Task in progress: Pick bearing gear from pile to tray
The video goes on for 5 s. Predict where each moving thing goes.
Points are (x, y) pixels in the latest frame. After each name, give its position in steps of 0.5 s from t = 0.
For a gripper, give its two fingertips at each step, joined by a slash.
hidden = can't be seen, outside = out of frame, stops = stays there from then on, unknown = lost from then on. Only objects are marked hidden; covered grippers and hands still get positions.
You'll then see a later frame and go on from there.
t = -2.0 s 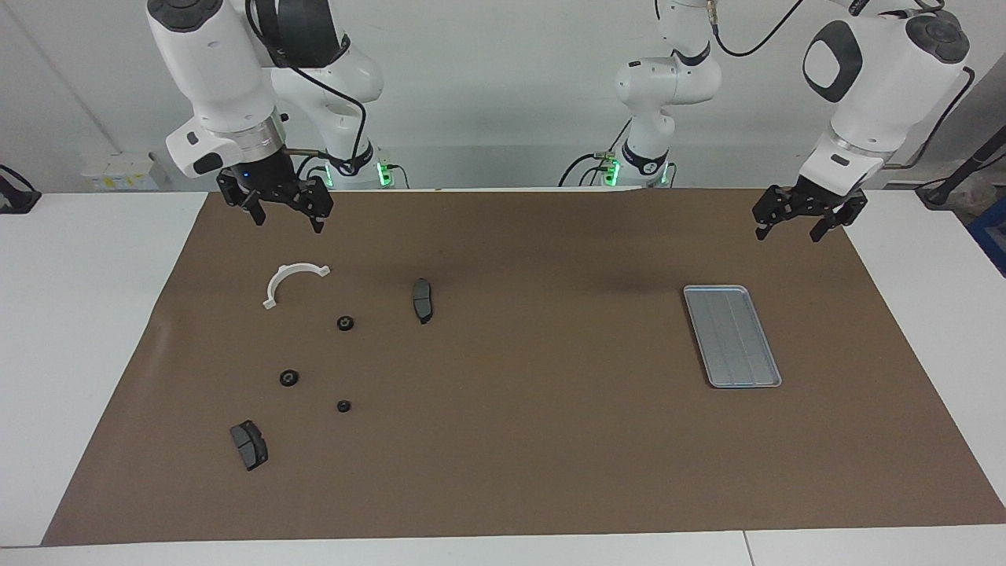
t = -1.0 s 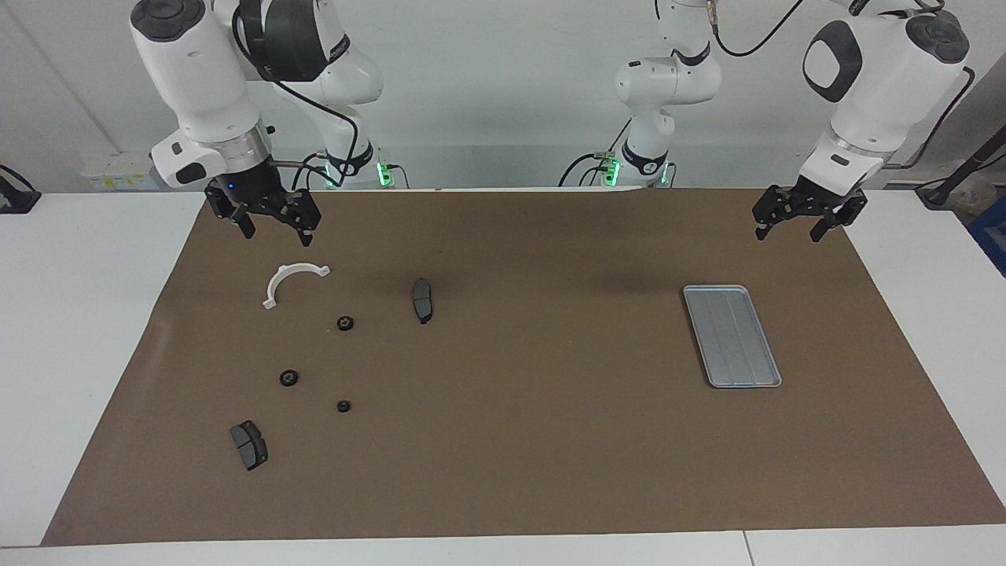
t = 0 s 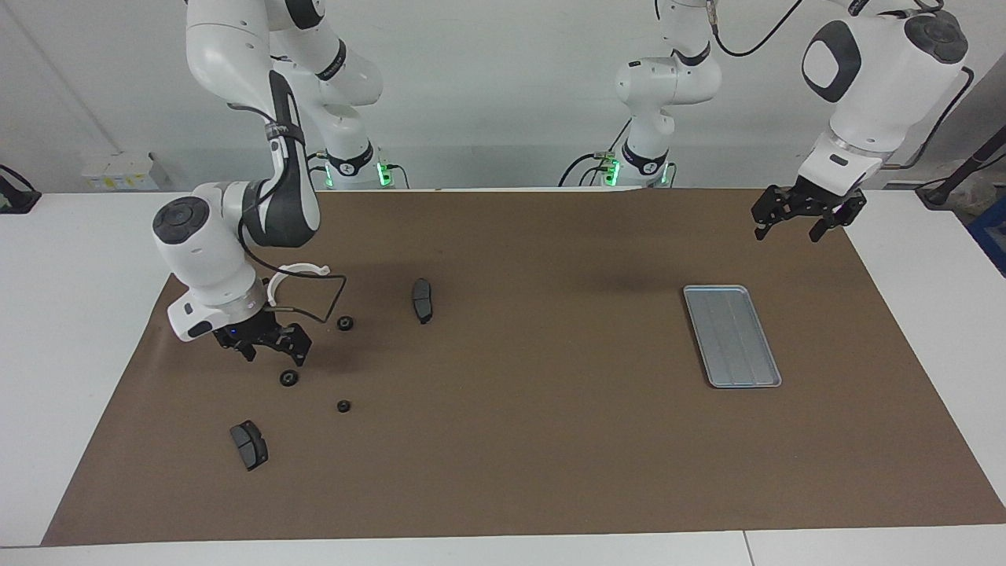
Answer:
black bearing gear: (289, 377) (289, 377) (289, 377) (297, 379) (379, 369) (464, 350) (514, 330) (527, 324) stops
robot's left gripper: (763, 235)/(814, 237) (763, 235)/(814, 237) (763, 235)/(813, 237) (762, 235)/(813, 237) (763, 235)/(813, 237) (758, 235)/(810, 237) (726, 236)/(778, 240) (669, 249)/(720, 251) (608, 275)/(656, 274) (554, 307)/(600, 305) (513, 320)/(556, 320)
robot's right gripper: (253, 357)/(299, 362) (268, 376)/(311, 380) (278, 379)/(303, 380) (282, 380)/(299, 380) (366, 374)/(383, 376) (464, 348)/(481, 351) (514, 327)/(530, 329) (509, 324)/(540, 326) (462, 337)/(505, 344) (379, 338)/(423, 343) (324, 328)/(368, 328)

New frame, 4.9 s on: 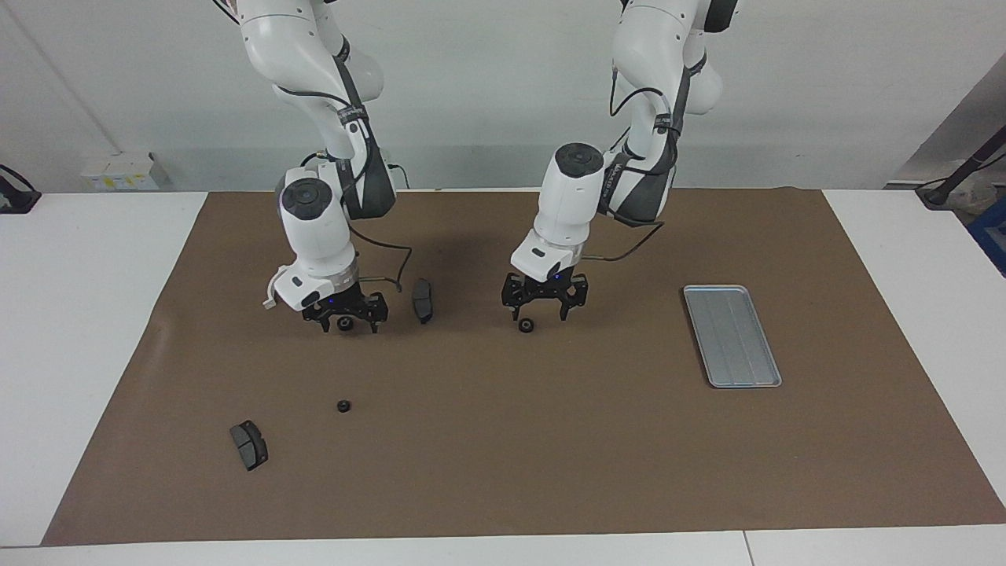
black bearing gear: (527, 325) (527, 325) (527, 325) (527, 325) (527, 325) (526, 325) (523, 325) (542, 332) (649, 361) (729, 351) (728, 352)
black bearing gear: (346, 324) (346, 324) (346, 324) (349, 325) (343, 335) (341, 343) (353, 350) (388, 353) (451, 349) (513, 347) (528, 342)
robot's left gripper: (516, 319)/(560, 319) (504, 320)/(545, 321) (506, 321)/(539, 322) (506, 322)/(540, 323) (506, 322)/(539, 324) (506, 323)/(533, 324) (512, 325)/(529, 326) (519, 327)/(535, 327) (659, 365)/(675, 363) (721, 348)/(739, 348) (704, 345)/(747, 347)
robot's right gripper: (328, 329)/(372, 330) (321, 325)/(364, 323) (330, 323)/(361, 322) (342, 326)/(357, 325) (335, 336)/(352, 336) (334, 343)/(351, 343) (341, 351)/(359, 350) (379, 356)/(397, 355) (447, 348)/(463, 349) (509, 347)/(524, 349) (520, 341)/(536, 342)

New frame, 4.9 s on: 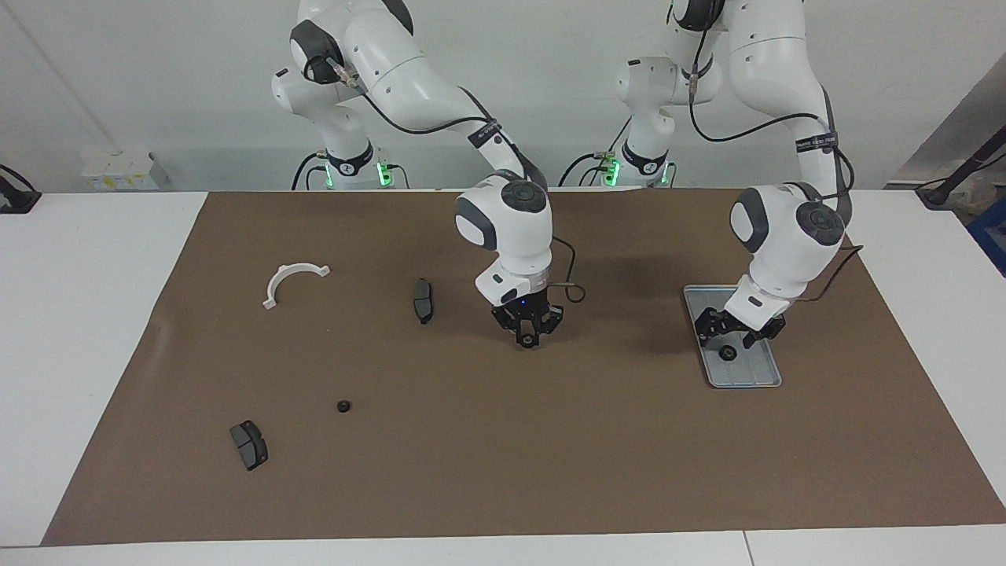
black bearing gear: (528, 341) (527, 344) (527, 344) (527, 344) (526, 344) (522, 343) (527, 343) (650, 363) (753, 340) (754, 326) (750, 322)
small black bearing gear: (344, 406) (344, 406) (344, 406) (344, 406) (344, 406) (344, 406) (344, 406) (364, 407) (461, 375) (508, 348) (520, 336)
robot's left gripper: (706, 345)/(745, 346) (654, 347)/(697, 347) (547, 350)/(590, 349) (502, 348)/(544, 351) (499, 343)/(533, 345) (513, 343)/(529, 344) (516, 342)/(533, 343) (637, 365)/(655, 363) (759, 339)/(777, 341) (739, 325)/(775, 331) (696, 348)/(740, 347)
robot's right gripper: (520, 341)/(536, 343) (496, 342)/(538, 348) (415, 384)/(460, 388) (369, 397)/(416, 398) (333, 404)/(380, 399) (321, 407)/(363, 402) (331, 410)/(361, 406) (353, 409)/(365, 408) (456, 378)/(468, 379) (511, 346)/(522, 347) (506, 339)/(530, 339)

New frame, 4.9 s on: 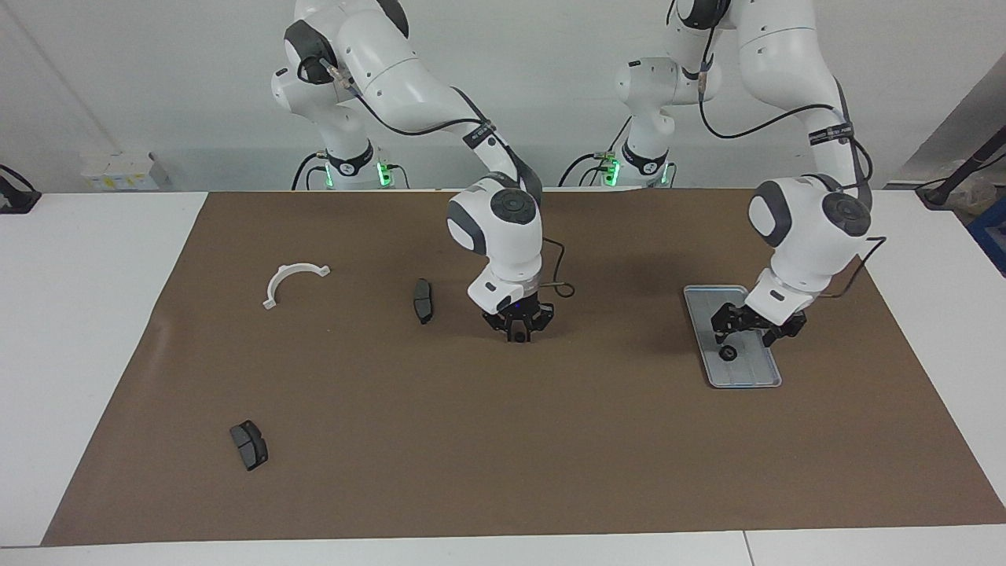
small black bearing gear: (520, 336) (520, 336) (520, 336) (520, 336) (520, 336) (525, 337) (606, 352) (686, 346) (727, 322) (723, 312) (726, 310)
robot's left gripper: (722, 341)/(766, 344) (612, 364)/(654, 358) (520, 352)/(554, 351) (501, 340)/(527, 341) (509, 341)/(526, 342) (512, 340)/(522, 340) (560, 355)/(571, 354) (702, 350)/(713, 349) (716, 320)/(731, 322) (717, 307)/(761, 312) (751, 264)/(802, 269)
robot's right gripper: (511, 339)/(527, 340) (473, 341)/(518, 344) (369, 332)/(419, 337) (323, 315)/(374, 318) (289, 279)/(343, 281) (283, 255)/(338, 258) (287, 243)/(341, 246) (281, 243)/(336, 246) (274, 240)/(331, 242) (260, 233)/(317, 237) (247, 220)/(302, 226)

